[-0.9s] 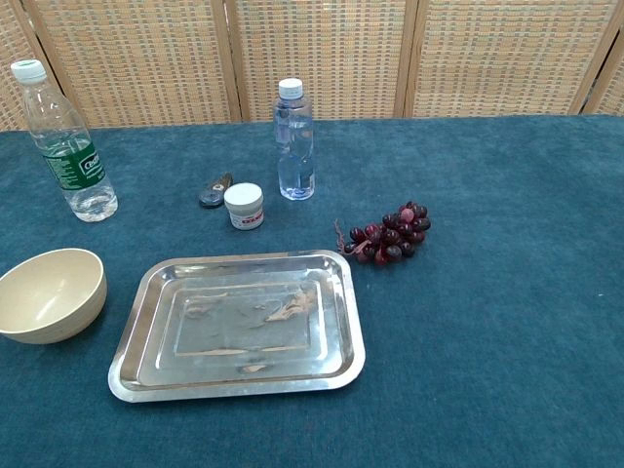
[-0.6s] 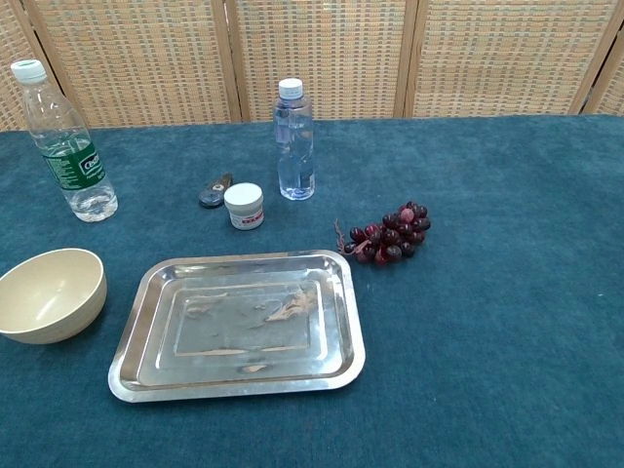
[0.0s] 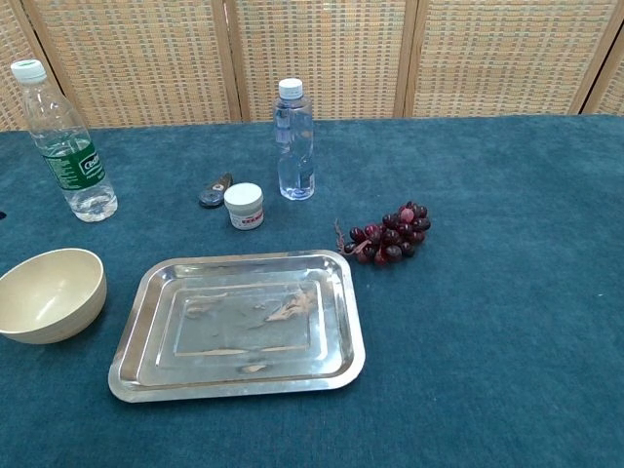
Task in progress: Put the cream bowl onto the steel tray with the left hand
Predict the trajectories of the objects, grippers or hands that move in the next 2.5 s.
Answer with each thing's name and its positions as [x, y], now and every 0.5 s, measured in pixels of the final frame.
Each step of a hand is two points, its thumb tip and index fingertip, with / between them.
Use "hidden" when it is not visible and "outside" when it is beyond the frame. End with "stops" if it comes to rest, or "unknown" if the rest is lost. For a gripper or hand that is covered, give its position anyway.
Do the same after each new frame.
cream bowl: [50, 295] [50, 295] [44, 290] [97, 266] [166, 266] [221, 288]
silver and black robot hand: outside [0, 330]/[7, 308] [0, 326]/[0, 315] [46, 297]/[48, 287] [113, 293]/[116, 284] [171, 313]/[174, 305]

